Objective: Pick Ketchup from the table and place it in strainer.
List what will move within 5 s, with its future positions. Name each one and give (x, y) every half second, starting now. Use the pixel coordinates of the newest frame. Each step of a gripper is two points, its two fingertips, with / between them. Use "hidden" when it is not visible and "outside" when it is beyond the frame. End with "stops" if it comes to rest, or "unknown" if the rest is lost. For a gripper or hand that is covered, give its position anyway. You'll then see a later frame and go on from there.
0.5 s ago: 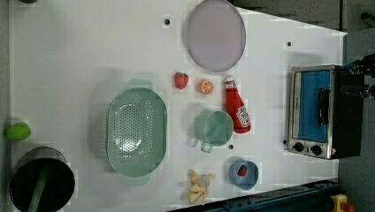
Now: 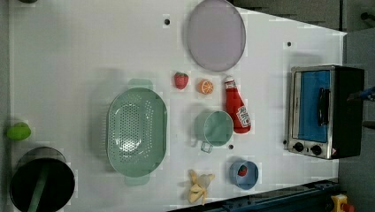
red ketchup bottle: (237, 108) (237, 108) (237, 108) (237, 108) (237, 108) (237, 106) (237, 103) (255, 109) (278, 92) (219, 111) (161, 131)
robot gripper: (347, 98)/(363, 124) (309, 107)/(322, 120) (271, 116)/(281, 117) (251, 118)/(259, 119) (234, 117)/(242, 117) (231, 116)/(239, 116) (230, 115)/(237, 115) (247, 120)/(255, 120) (267, 107)/(278, 109) (207, 127)/(215, 128) (147, 147)/(153, 148)

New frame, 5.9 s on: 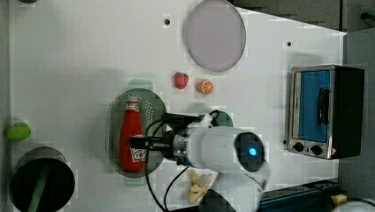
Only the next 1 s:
robot gripper: (128, 141)/(130, 143) (211, 117)/(216, 131) (293, 94)/(303, 119)

